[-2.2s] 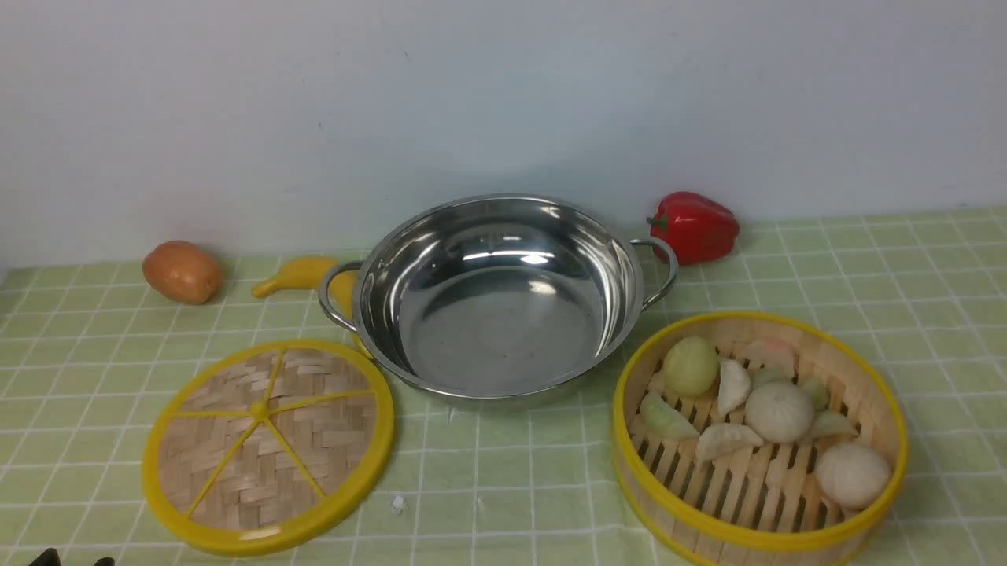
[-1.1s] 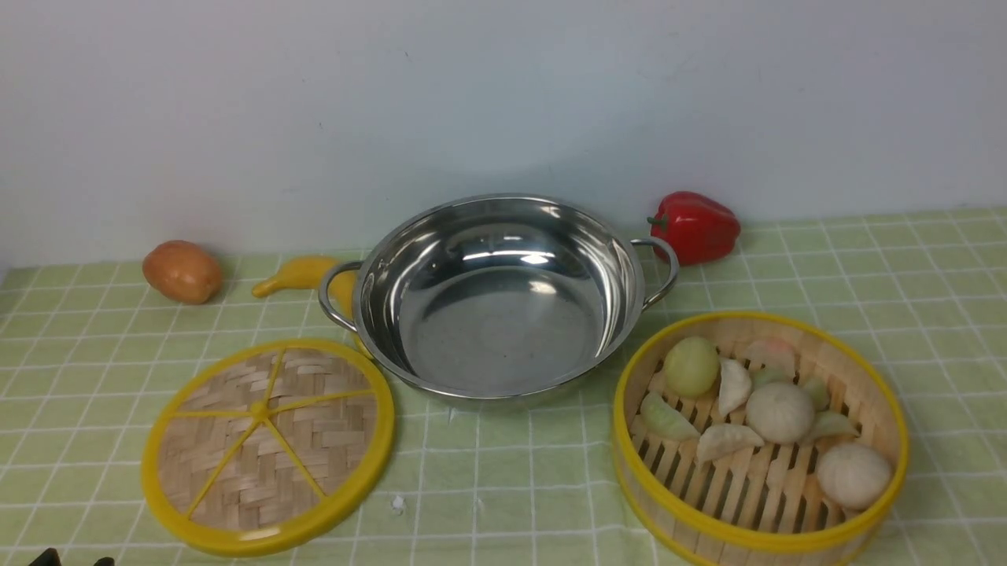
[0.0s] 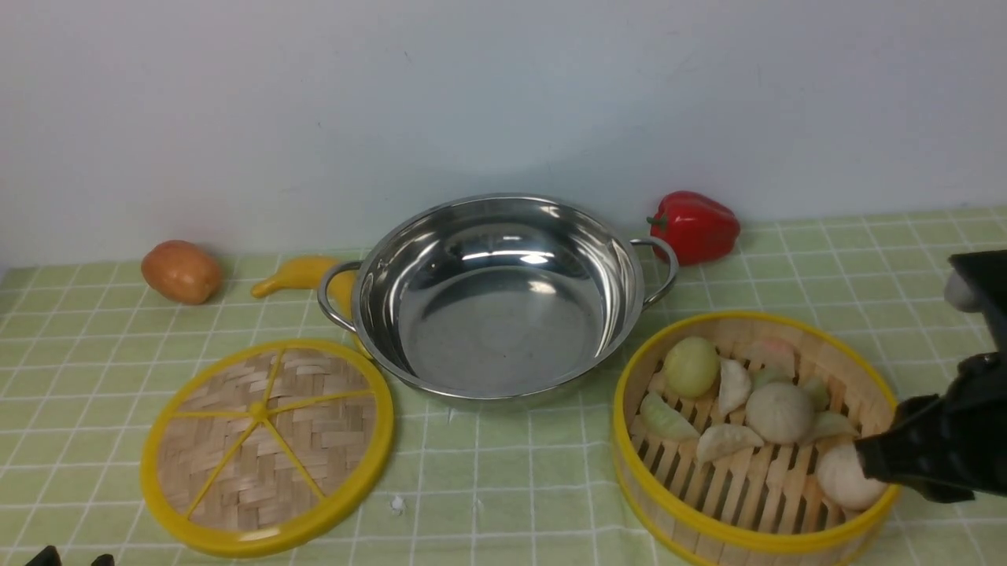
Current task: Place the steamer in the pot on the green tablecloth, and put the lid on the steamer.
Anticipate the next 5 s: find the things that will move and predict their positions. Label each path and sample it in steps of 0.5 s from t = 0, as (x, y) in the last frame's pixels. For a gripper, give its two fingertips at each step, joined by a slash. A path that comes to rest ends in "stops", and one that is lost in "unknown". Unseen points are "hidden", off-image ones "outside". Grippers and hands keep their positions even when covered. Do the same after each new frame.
bamboo steamer with dumplings: (760, 440) (760, 440) (760, 440) (760, 440) (764, 442) (770, 403) (780, 303) (579, 261) (511, 269) (507, 292) (501, 300)
robot's left gripper: outside (33, 517)/(41, 499) outside (138, 437)/(171, 436) (138, 421)/(170, 422) (139, 416)/(171, 418) (116, 415)/(150, 419) (116, 415)/(150, 418) (117, 412)/(151, 415) (125, 410)/(158, 412) (127, 404)/(160, 407)
robot's right gripper: (887, 463)/(926, 461) (945, 384)/(988, 381) (963, 392)/(1003, 391) (906, 396)/(941, 395) (881, 414)/(913, 413) (888, 425)/(897, 424) (893, 260)/(903, 259) (626, 197)/(633, 195) (599, 236)/(606, 235) (589, 265)/(596, 264) (574, 276)/(588, 273)

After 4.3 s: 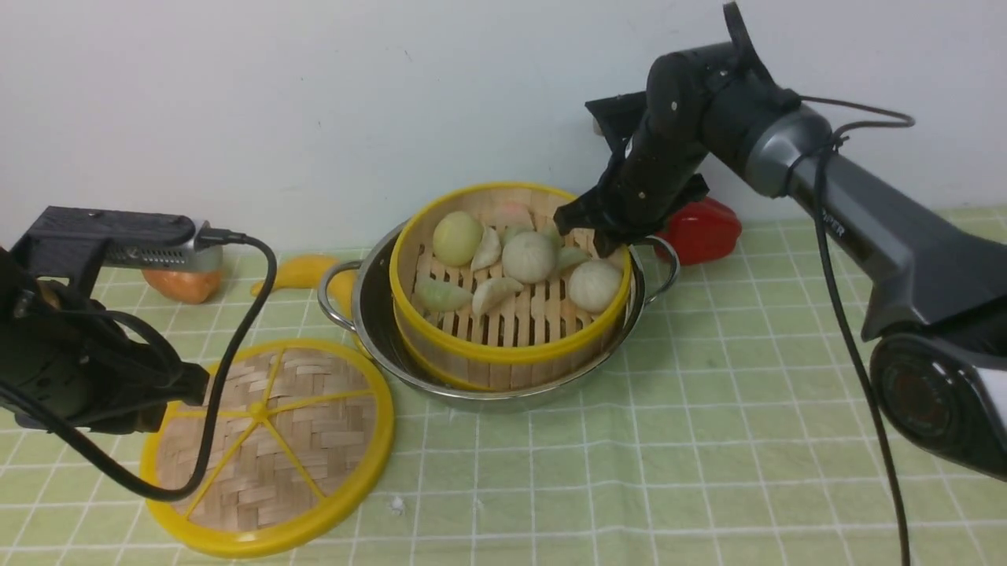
bamboo steamer with dumplings: (510, 289) (504, 297) (498, 305) stops
yellow-rimmed woven lid: (267, 445) (267, 445) (267, 445) (267, 445) (267, 445) (240, 416) (294, 374) (407, 330) (495, 293) (484, 287) (479, 285)
robot's left gripper: (121, 412)/(155, 415) (126, 408)/(159, 410) (139, 406)/(172, 408) (222, 410)/(254, 411) (244, 410)/(274, 411) (256, 414)/(272, 414) (211, 218)/(231, 221) (488, 235)/(503, 241) (492, 246)/(506, 253) (486, 244)/(501, 250) (482, 255)/(496, 261)
robot's right gripper: (598, 252)/(605, 250) (577, 276)/(583, 275) (561, 262)/(595, 255) outside outside outside outside outside stops

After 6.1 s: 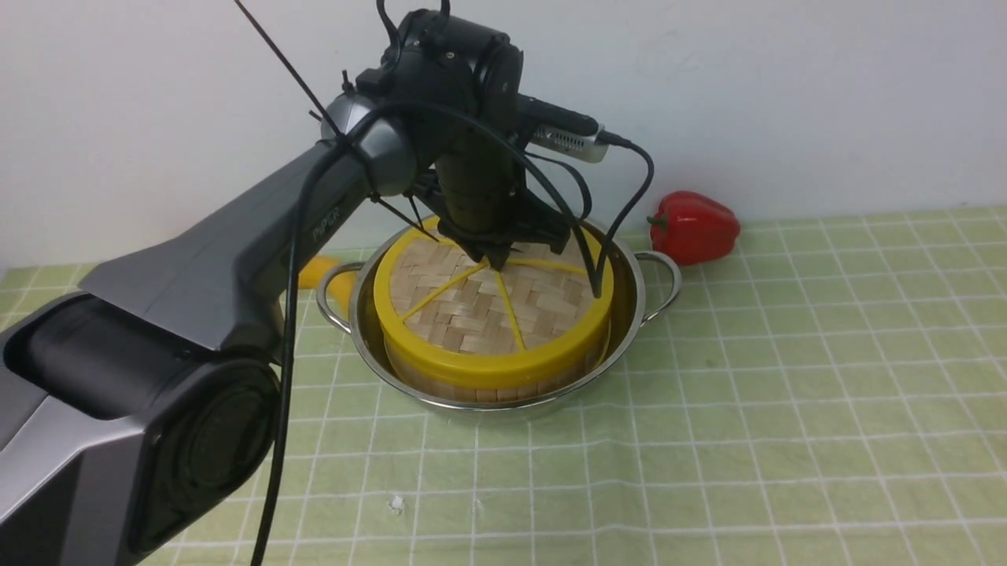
robot's left gripper: (488, 256)/(502, 261) (475, 224)/(534, 247) (445, 23)/(481, 33) outside (304, 374)/(304, 374) (262, 398)/(264, 399) (24, 503)/(31, 504) outside stops

